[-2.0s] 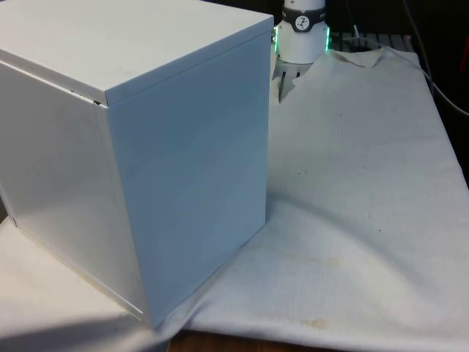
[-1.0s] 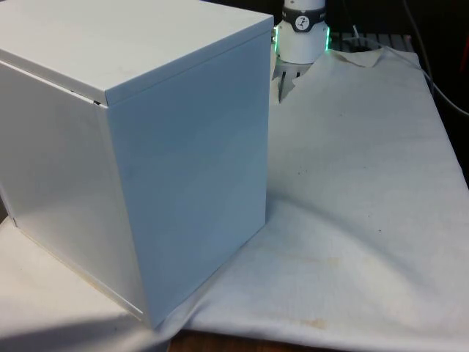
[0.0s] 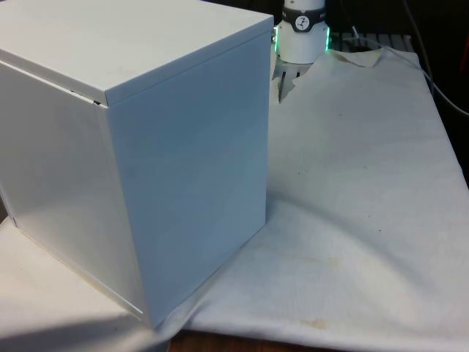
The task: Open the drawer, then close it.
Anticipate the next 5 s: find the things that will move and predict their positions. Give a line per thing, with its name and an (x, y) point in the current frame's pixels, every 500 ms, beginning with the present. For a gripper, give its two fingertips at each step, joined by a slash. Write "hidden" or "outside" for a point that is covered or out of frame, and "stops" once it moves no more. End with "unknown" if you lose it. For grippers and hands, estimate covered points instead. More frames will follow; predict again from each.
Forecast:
gripper: outside outside (220, 13)/(239, 19) (213, 16)/(227, 21) (210, 18)/(221, 21) (210, 18)/(218, 21) (210, 18)/(218, 21) (210, 18)/(218, 21) (213, 16)/(221, 20) (220, 13)/(229, 17) (228, 10)/(237, 13)

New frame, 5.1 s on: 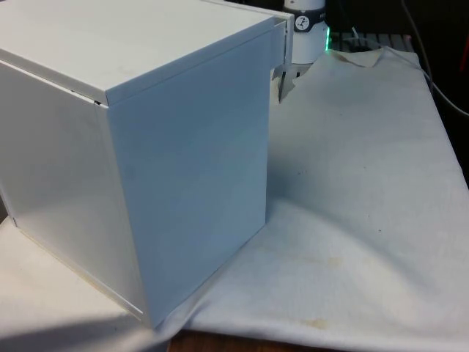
white drawer: (223, 38) (236, 33) (249, 29) (258, 27) (258, 38) (255, 51) stops
gripper: (230, 9)/(239, 12) outside outside outside outside (263, 10)/(276, 17) (265, 15)/(280, 22) (267, 18)/(282, 24) (276, 24)/(289, 34) (276, 30)/(289, 39) (270, 34)/(283, 43)

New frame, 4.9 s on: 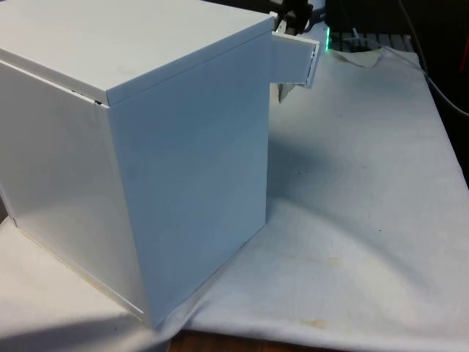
white drawer: (255, 51) (255, 51) (255, 51) (255, 51) (254, 51) (251, 48) (243, 47) (234, 45) (225, 44) (211, 46) hidden
gripper: (273, 34)/(286, 43) (264, 35)/(277, 44) (259, 35)/(272, 44) (254, 34)/(267, 43) (249, 31)/(262, 39) (244, 28)/(257, 36) (237, 26)/(250, 33) (229, 24)/(242, 31) (221, 22)/(235, 29) (210, 21)/(223, 29) (201, 21)/(214, 29)

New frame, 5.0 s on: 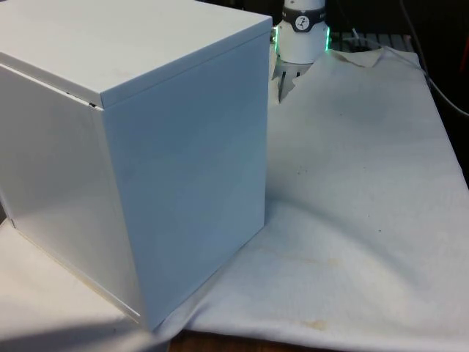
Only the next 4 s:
gripper: (201, 21)/(214, 29) (201, 21)/(214, 29) (201, 21)/(214, 29) (201, 21)/(214, 29) (203, 19)/(216, 26) (206, 17)/(219, 24) (208, 14)/(222, 21) (211, 11)/(225, 18) (213, 9)/(227, 16)

